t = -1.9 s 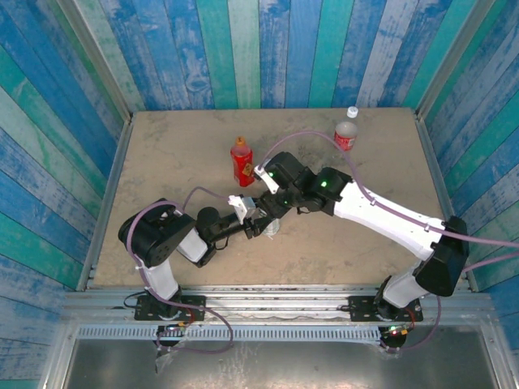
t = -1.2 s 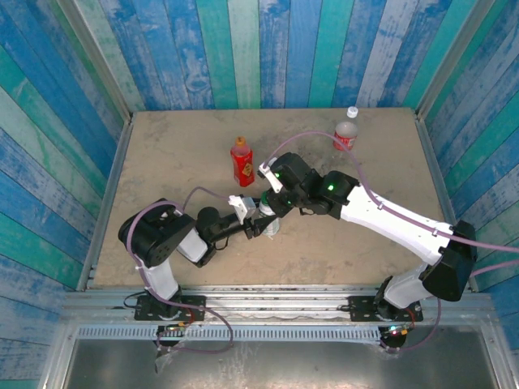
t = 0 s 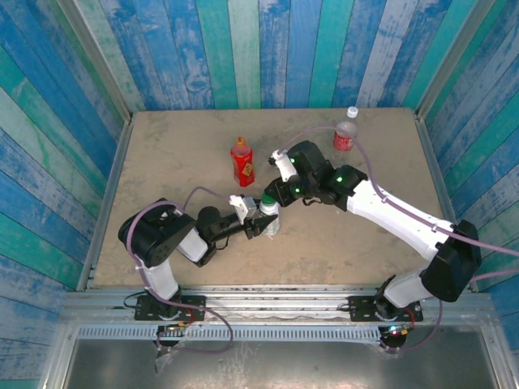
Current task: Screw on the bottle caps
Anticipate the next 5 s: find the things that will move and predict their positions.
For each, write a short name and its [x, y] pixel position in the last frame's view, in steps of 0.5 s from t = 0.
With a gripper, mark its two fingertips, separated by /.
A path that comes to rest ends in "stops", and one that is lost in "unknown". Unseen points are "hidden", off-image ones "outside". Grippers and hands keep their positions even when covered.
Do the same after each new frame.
white bottle with green cap: [270, 215] [271, 213] [274, 217] [275, 220] [277, 222] [280, 226] stops
robot's left gripper: [269, 202]/[276, 216] [270, 202]/[277, 215] [275, 207]/[280, 221] [276, 208]/[281, 223] [277, 209]/[282, 224] [283, 215]/[286, 231] [286, 219]/[288, 237] [287, 220]/[288, 237] [284, 209]/[290, 224] [282, 214]/[287, 230] [284, 219]/[287, 236]
robot's right gripper: [266, 192]/[271, 189] [275, 208]/[278, 206] [278, 192]/[286, 187] [272, 198]/[275, 196] [281, 207]/[283, 206] [289, 224]/[293, 205] [287, 230]/[284, 212] [288, 227]/[285, 214] [284, 211]/[293, 202] [291, 217]/[298, 196] [287, 227]/[285, 210]

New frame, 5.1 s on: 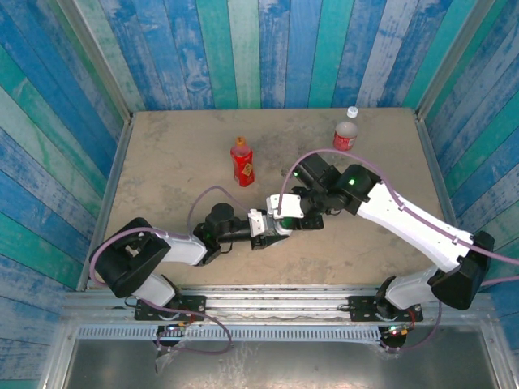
white bottle with green cap: [281, 227] [281, 226] [281, 225] [282, 224] [282, 226] [281, 226] [281, 226] [281, 227] [279, 226] [278, 224] [279, 216]
robot's left gripper: [285, 220]/[288, 236] [285, 219]/[288, 236] [284, 214]/[288, 230] [284, 213]/[288, 229] [283, 215]/[287, 232] [283, 216]/[287, 232] [284, 217]/[287, 233] [282, 216]/[286, 232] [281, 212]/[285, 227] [281, 213]/[285, 228] [278, 207]/[286, 233]
robot's right gripper: [288, 228]/[285, 212] [288, 227]/[286, 214] [284, 217]/[290, 207] [284, 215]/[295, 201] [288, 223]/[287, 204] [288, 222]/[286, 209] [287, 223]/[288, 210] [286, 223]/[291, 200] [283, 216]/[298, 194] [274, 213]/[283, 201] [276, 210]/[283, 200]

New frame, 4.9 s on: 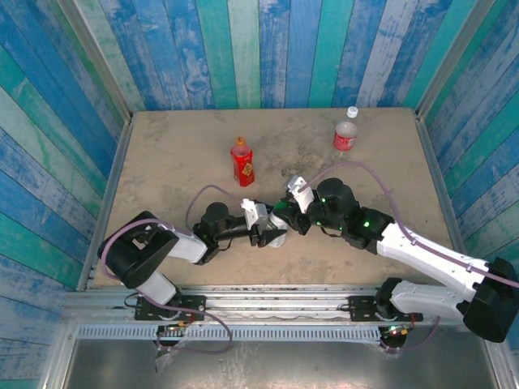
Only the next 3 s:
white bottle with green cap: [278, 224] [284, 182] [286, 165] [286, 155] stops
robot's left gripper: [280, 210]/[286, 231] [261, 205]/[275, 229] [248, 198]/[266, 219] [235, 194]/[257, 212] [192, 172]/[221, 178] [162, 178]/[190, 176] [161, 173]/[188, 171]
robot's right gripper: [275, 211]/[282, 202] [283, 173]/[292, 165] [282, 134]/[292, 128] [280, 137]/[296, 127] [309, 150]/[337, 136] [345, 182]/[374, 176] [351, 175]/[380, 173]

